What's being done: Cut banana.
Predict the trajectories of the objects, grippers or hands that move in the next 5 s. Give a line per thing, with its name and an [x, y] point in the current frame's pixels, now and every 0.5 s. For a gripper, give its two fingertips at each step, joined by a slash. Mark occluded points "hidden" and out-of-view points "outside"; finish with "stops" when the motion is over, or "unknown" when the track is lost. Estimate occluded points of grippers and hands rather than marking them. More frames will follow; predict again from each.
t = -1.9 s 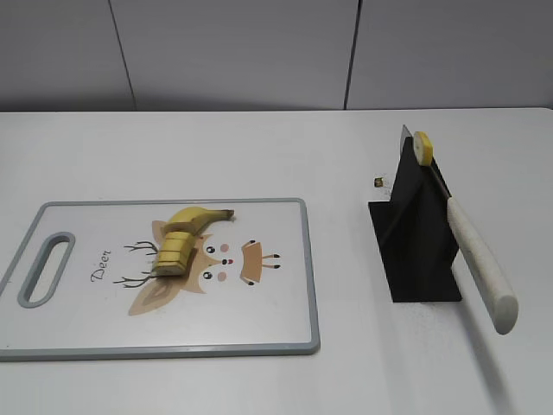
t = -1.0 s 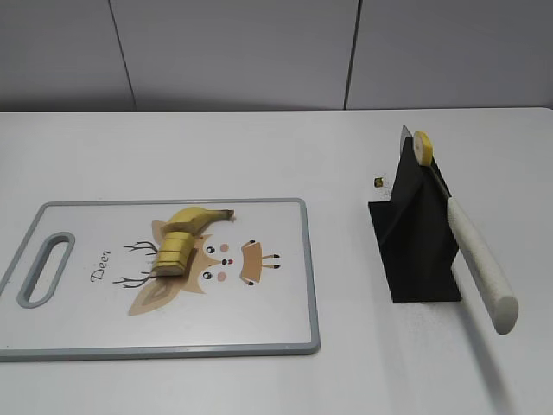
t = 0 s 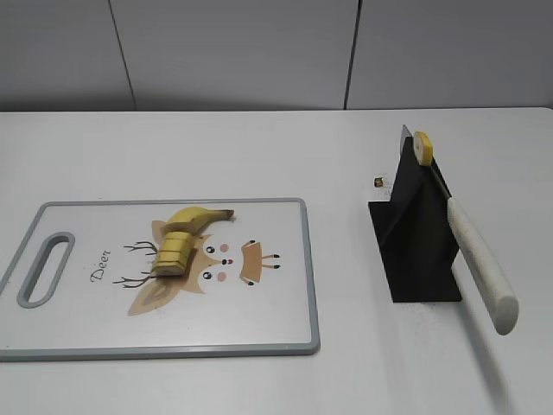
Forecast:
white-handled knife: [460, 232] [460, 232] [460, 232] [460, 232] [460, 232] [460, 230] [471, 186] [484, 136] [455, 100] [395, 84] [306, 117]
thin banana slice: [423, 149] [423, 149] [423, 149] [423, 149] [423, 149] [421, 148] [379, 180] [332, 218] [314, 231] stops
robot's right gripper: outside outside [551, 288]/outside [451, 274]/[518, 264] [439, 302]/[494, 294] [464, 299]/[483, 297] [484, 262]/[504, 263] [526, 220]/[547, 221] [539, 137]/outside [452, 128]/[466, 117] [337, 139]/[342, 126]

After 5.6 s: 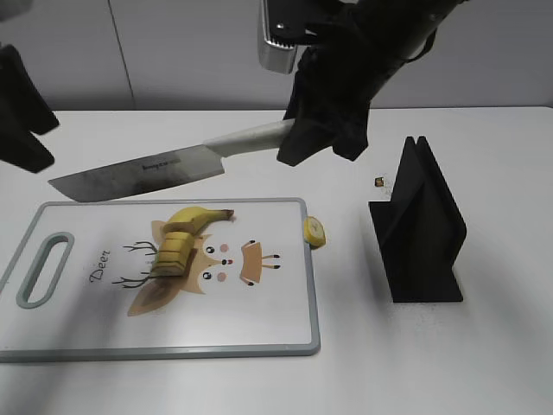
white-handled knife: [199, 156] [198, 150] [198, 144] [211, 164] [218, 179] [222, 194] [222, 202] [223, 209] [223, 215] [223, 213] [223, 208]
robot's left gripper: [59, 130]/[51, 174] [86, 159]/[77, 200] [90, 171]/[89, 178] [101, 177]/[101, 177] [112, 190]/[112, 190] [122, 204]/[122, 205] [126, 208]/[126, 208] [128, 215]/[128, 215] [135, 233]/[135, 234] [136, 234]/[136, 234] [130, 233]/[130, 233]
robot's right gripper: [281, 159]/[280, 147] [277, 159]/[276, 148] [275, 150]/[275, 140] [298, 186]/[298, 176] [300, 199]/[301, 189] [301, 212]/[302, 202] [300, 214]/[301, 203] [299, 222]/[300, 212] [299, 242]/[300, 232] [297, 241]/[299, 231] [301, 224]/[302, 214]

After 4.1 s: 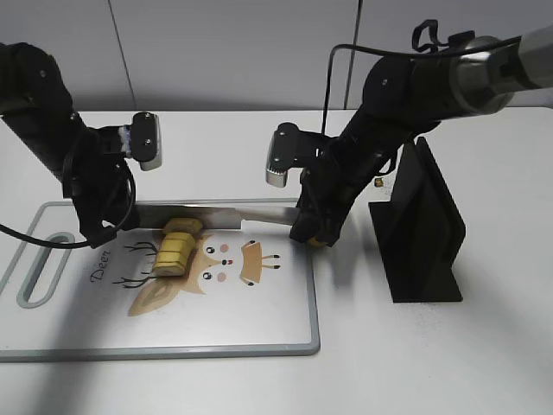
white-handled knife: [223, 217] [223, 212] [223, 207] [221, 188] [230, 184] [247, 174] [276, 129] [343, 91] [436, 84] [528, 75] [519, 83]
thick banana slice: [182, 227] [180, 225] [177, 222] [170, 205] [181, 205] [203, 197] [217, 150] [261, 105] [367, 79] [480, 53] [468, 61]
banana stem end: hidden hidden hidden [180, 215] [183, 219] [182, 230] stops
robot's left gripper: [136, 234]/[136, 234] [136, 233]/[136, 233] [126, 225]/[126, 225] [116, 202]/[116, 202] [105, 189]/[102, 206] [59, 102]/[68, 149] outside outside outside stops
robot's right gripper: [298, 245]/[300, 235] [298, 235]/[300, 225] [301, 222]/[302, 211] [300, 201]/[301, 190] [306, 197]/[307, 186] [319, 186]/[319, 175] [343, 143]/[347, 132] [402, 121]/[412, 114] [487, 126]/[503, 123] outside outside

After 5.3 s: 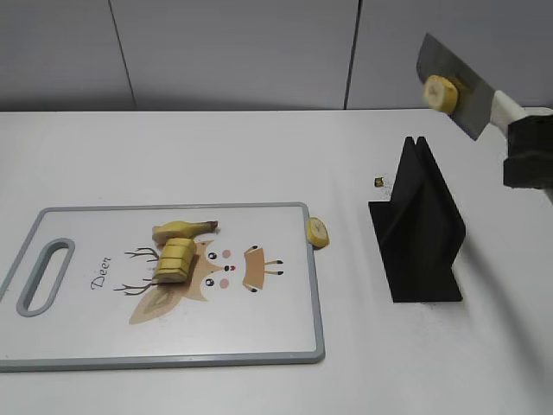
white-handled knife: [492, 114] [468, 153] [469, 154] [463, 171] [453, 192] [454, 194] stops
thick banana slice: [441, 93] [417, 128] [422, 128] [421, 135] stops
robot's right gripper: [518, 175]/[537, 178] [476, 198]/[494, 199] [479, 197]/[496, 198] [472, 226]/[489, 227] [461, 250]/[478, 251] [454, 259]/[517, 266] [543, 251]/outside outside outside stops

